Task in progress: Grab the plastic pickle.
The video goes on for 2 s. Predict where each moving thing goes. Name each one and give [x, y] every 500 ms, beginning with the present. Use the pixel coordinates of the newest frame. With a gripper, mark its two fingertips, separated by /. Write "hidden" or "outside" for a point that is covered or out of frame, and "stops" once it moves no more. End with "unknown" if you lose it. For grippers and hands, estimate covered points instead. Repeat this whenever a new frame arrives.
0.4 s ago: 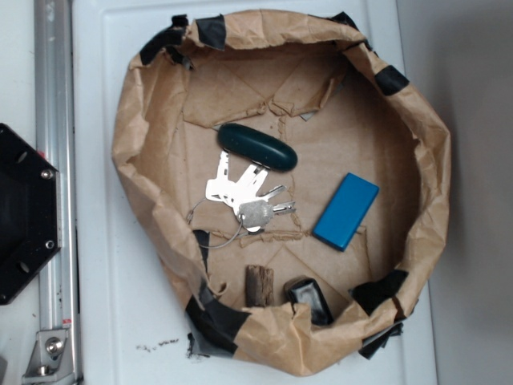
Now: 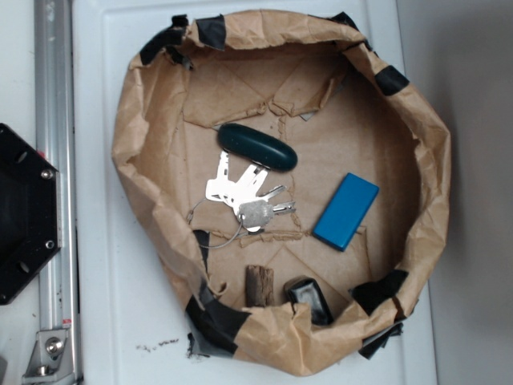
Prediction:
black robot gripper: outside [226, 218]/[228, 124] [290, 221]/[289, 128] [262, 196]/[264, 120] [268, 162]/[276, 116]

